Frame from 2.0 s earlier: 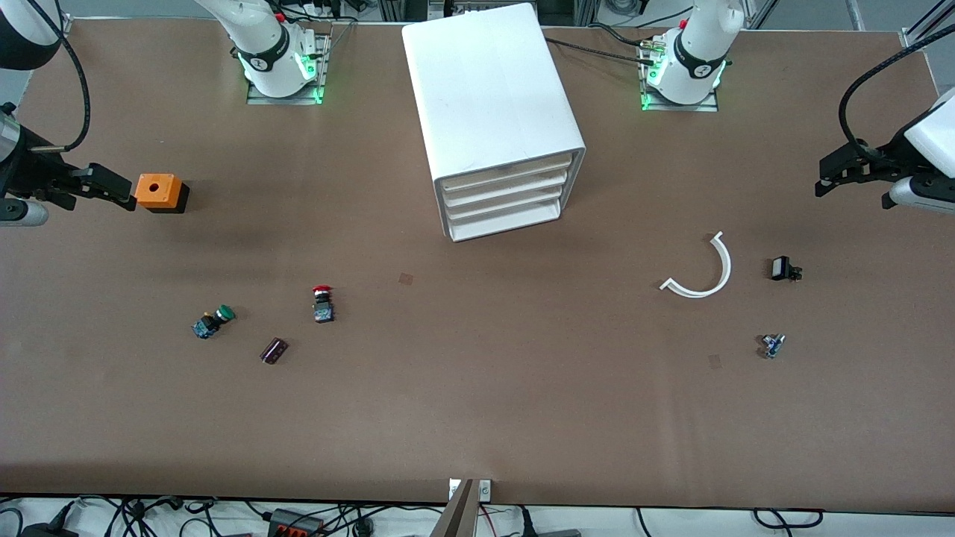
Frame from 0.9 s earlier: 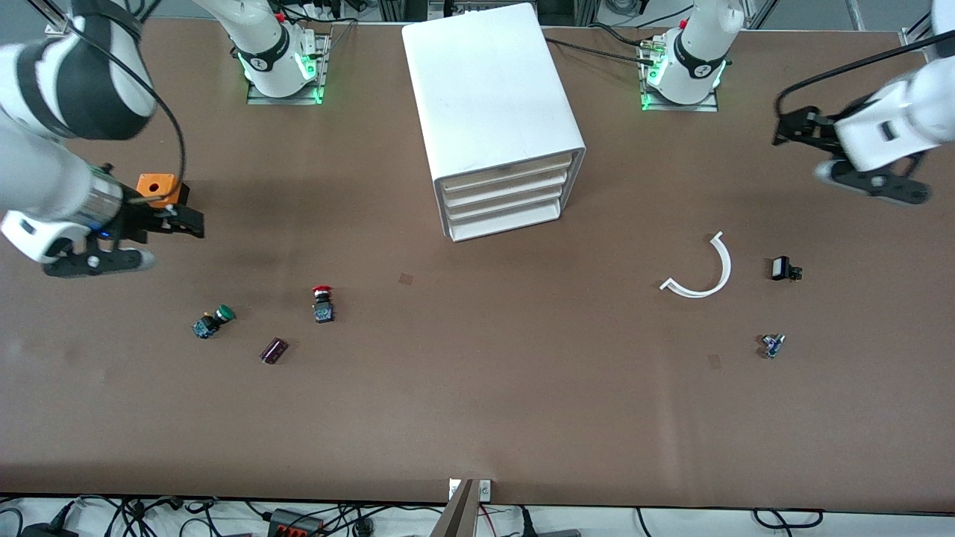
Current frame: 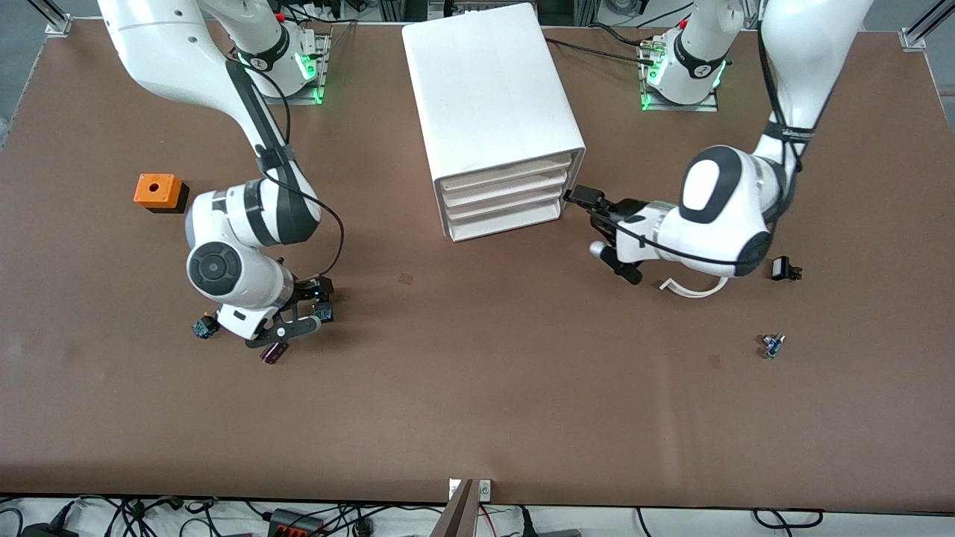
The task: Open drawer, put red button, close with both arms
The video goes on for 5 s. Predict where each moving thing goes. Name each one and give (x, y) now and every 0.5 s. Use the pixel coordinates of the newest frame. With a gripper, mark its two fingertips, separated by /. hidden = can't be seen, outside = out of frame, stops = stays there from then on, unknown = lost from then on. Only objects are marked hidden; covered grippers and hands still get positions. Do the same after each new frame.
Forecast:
white cabinet drawer: (498, 143) (498, 143) (498, 143) (503, 167) (510, 197) stops
robot's left gripper: (564, 195)/(589, 217) (541, 179)/(552, 201) (538, 180)/(541, 190) (543, 201)/(544, 204) (558, 237)/(562, 249) (611, 239)/(627, 264) (657, 244)/(692, 266) (719, 300)/(767, 319) (717, 310)/(764, 329) (708, 309)/(756, 326) (705, 307)/(753, 323)
robot's right gripper: (281, 306)/(322, 294) (302, 313)/(341, 301) (306, 312)/(341, 302) (316, 316)/(333, 311) (323, 334)/(341, 327) (402, 306)/(420, 296) (465, 265)/(483, 255) (494, 242)/(511, 233) (501, 235)/(517, 226) (505, 230)/(521, 221) (487, 244)/(526, 228)

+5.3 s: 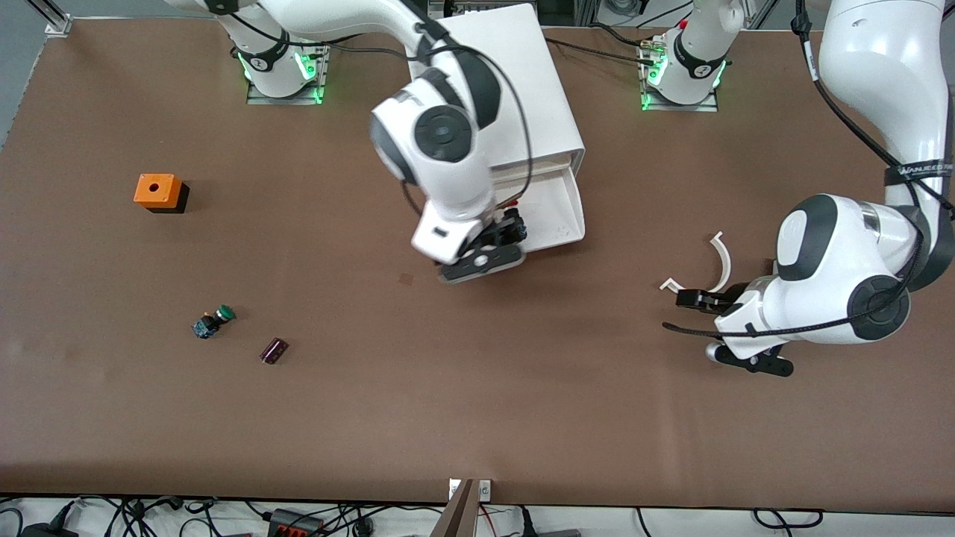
red push button: (513, 221) (513, 221) (513, 220) (506, 191) (501, 172) stops
white cabinet drawer: (510, 200) (510, 200) (510, 199) (503, 167) (498, 143) stops
robot's left gripper: (680, 301)/(725, 312) (580, 290)/(623, 290) (527, 273)/(569, 269) (505, 227)/(545, 223) (500, 201)/(540, 199) (533, 229)/(575, 223) (661, 261)/(713, 264) (771, 215)/(832, 225) (778, 174)/(837, 191) (800, 176)/(860, 191) (801, 176)/(860, 185)
robot's right gripper: (458, 265)/(505, 252) (334, 307)/(386, 303) (221, 335)/(273, 331) (169, 330)/(222, 327) (110, 302)/(165, 304) (64, 263)/(121, 264) (70, 236)/(127, 237) (78, 221)/(134, 221) stops

